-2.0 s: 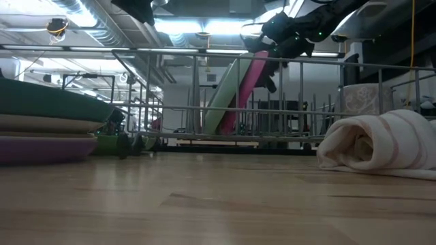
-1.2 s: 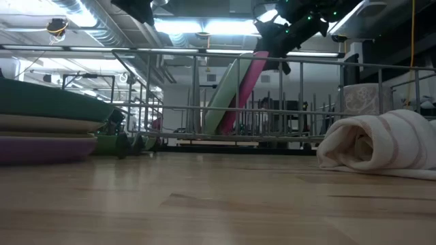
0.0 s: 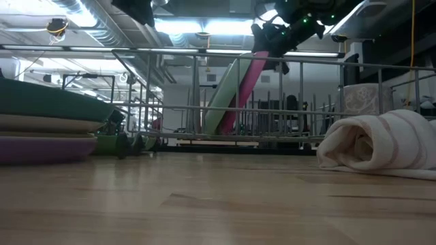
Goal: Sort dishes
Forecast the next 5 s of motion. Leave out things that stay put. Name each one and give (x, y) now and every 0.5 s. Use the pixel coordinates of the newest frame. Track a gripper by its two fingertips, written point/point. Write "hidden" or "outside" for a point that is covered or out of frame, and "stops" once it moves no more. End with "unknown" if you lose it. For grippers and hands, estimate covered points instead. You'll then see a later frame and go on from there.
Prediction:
robot's left gripper: (145, 24)/(153, 26) (145, 25)/(152, 27) (145, 25)/(152, 27) (144, 26)/(151, 28) (144, 26)/(151, 28) (142, 29)/(148, 32) (117, 70)/(124, 73) (115, 99)/(122, 99) (114, 116)/(121, 116) (109, 141)/(115, 142) (109, 143)/(113, 143)
robot's right gripper: (244, 65)/(249, 71) (242, 59)/(248, 65) (247, 64)/(253, 69) (241, 64)/(247, 70) (235, 56)/(239, 64) (231, 34)/(233, 45) (231, 24)/(231, 36) (231, 29)/(232, 41) (232, 28)/(232, 40) (233, 33)/(234, 46) (233, 34)/(234, 46)

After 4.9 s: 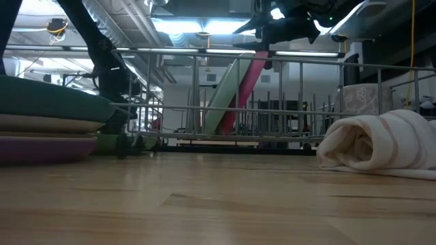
bright green plate: (120, 144) (123, 143) (128, 144) (130, 144) (132, 144) (133, 142) (134, 140) (136, 138) (137, 137) stops
wire dish rack: (272, 102) (278, 103) (283, 103) (285, 104) (284, 104) (285, 104) (287, 105) (290, 105) stops
pale mint plate: (228, 94) (233, 94) (238, 95) (240, 96) (240, 96) (242, 96) (244, 97) (248, 97) stops
pink plate: (243, 93) (249, 93) (255, 94) (257, 94) (257, 95) (259, 95) (261, 96) (264, 96) (267, 96) stops
light grey plate: (196, 97) (200, 97) (206, 97) (208, 98) (208, 98) (211, 98) (213, 99) (216, 99) (217, 99) stops
floral patterned mug: (366, 108) (371, 108) (375, 108) (376, 108) (376, 108) (378, 109) (380, 109) (384, 109) (386, 109) (386, 109) (391, 107)
robot's left gripper: (109, 142)/(115, 143) (108, 143)/(109, 143) (106, 140)/(106, 140) (103, 139)/(103, 139) (104, 132)/(104, 132) (106, 129)/(106, 129) (109, 129)/(109, 129) (113, 123)/(113, 123) (112, 123)/(112, 123) (109, 123)/(109, 123) (113, 123)/(113, 123)
robot's right gripper: (233, 34)/(234, 46) (233, 34)/(234, 46) (232, 40)/(234, 51) (234, 49)/(238, 59) (235, 51)/(239, 60) (235, 53)/(240, 62) (238, 60)/(243, 69) (239, 62)/(244, 71) stops

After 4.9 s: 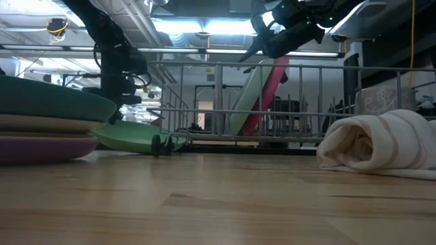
bright green plate: (139, 137) (142, 129) (131, 105) (134, 95) (145, 63) (156, 43) (163, 35) (169, 30) (176, 23) (184, 17) (187, 12)
wire dish rack: (292, 105) (302, 100) stops
pale mint plate: (249, 97) (260, 92) stops
pink plate: (266, 96) (277, 91) stops
floral patterned mug: (386, 109) (414, 100) stops
rolled striped towel: (381, 144) (388, 144) stops
robot's left gripper: (112, 123)/(112, 123) (123, 107)/(123, 108) (117, 77)/(117, 77) (120, 67)/(120, 67) (124, 41)/(124, 41) (133, 24)/(133, 24) (142, 18)/(142, 18) (147, 12)/(147, 12) (150, 7)/(150, 7) outside outside
robot's right gripper: (240, 63)/(245, 73) (239, 62)/(244, 72) (237, 55)/(241, 66) (221, 17)/(222, 30) (222, 23)/(224, 34) (222, 21)/(224, 33) (215, 14)/(218, 26) (215, 17)/(219, 28) (217, 24)/(218, 27) (220, 34)/(220, 34) (219, 31)/(219, 32)

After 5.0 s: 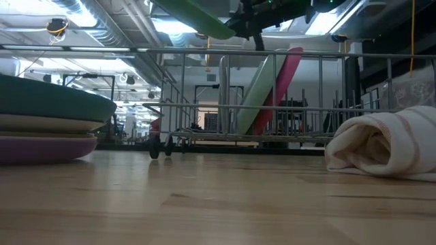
bright green plate: (187, 12) (190, 12) (193, 8) (193, 7) (190, 4) (187, 2) (179, 4) stops
robot's right gripper: (219, 31)/(219, 32) (219, 37)/(220, 38) (219, 38)/(219, 39) (221, 41)/(222, 43) (220, 40)/(221, 43) (215, 20)/(219, 35) (219, 29)/(225, 40) outside outside outside outside/(207, 1)

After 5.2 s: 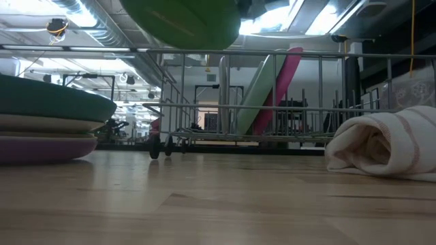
bright green plate: (179, 6) (189, 25) (195, 31) (202, 17) (229, 3) (270, 1) (309, 8) (318, 33) (313, 51) (306, 64) (303, 70)
robot's right gripper: outside outside outside outside outside outside outside outside (306, 21)/(306, 21) (309, 30)/(309, 31) (313, 33)/(313, 34)

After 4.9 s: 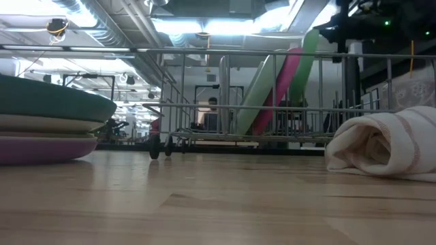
bright green plate: (302, 69) (303, 73) (302, 79) (298, 87) (294, 96) (289, 95) (285, 92) (282, 91) stops
wire dish rack: (302, 100) (302, 100) (302, 101) (302, 102) (302, 103) (301, 103) (300, 104) (294, 104) (293, 104) (291, 104) (287, 105)
pale mint plate: (260, 92) (260, 92) (259, 93) (259, 94) (258, 96) (258, 96) (257, 96) (252, 96) (250, 97) (248, 97) (245, 97)
pink plate: (277, 91) (277, 91) (277, 92) (276, 94) (275, 95) (275, 95) (274, 95) (268, 96) (266, 96) (264, 96) (261, 96)
light grey plate: (223, 95) (223, 95) (223, 96) (222, 97) (222, 98) (221, 98) (221, 98) (219, 99) (219, 99) (217, 99) (214, 99)
floral patterned mug: (415, 99) (415, 99) (412, 100) (406, 102) (401, 104) (399, 104) (397, 105) (392, 107) (390, 108) (387, 108) (383, 108)
robot's right gripper: (314, 28)/(313, 29) (316, 34)/(316, 34) (315, 32)/(315, 32) (307, 46)/(307, 47) (302, 61)/(302, 62) (301, 48)/(301, 49) (290, 52)/(290, 53) (287, 56)/(287, 57) (285, 46)/(285, 47) (287, 58)/(287, 58) (286, 65)/(286, 66)

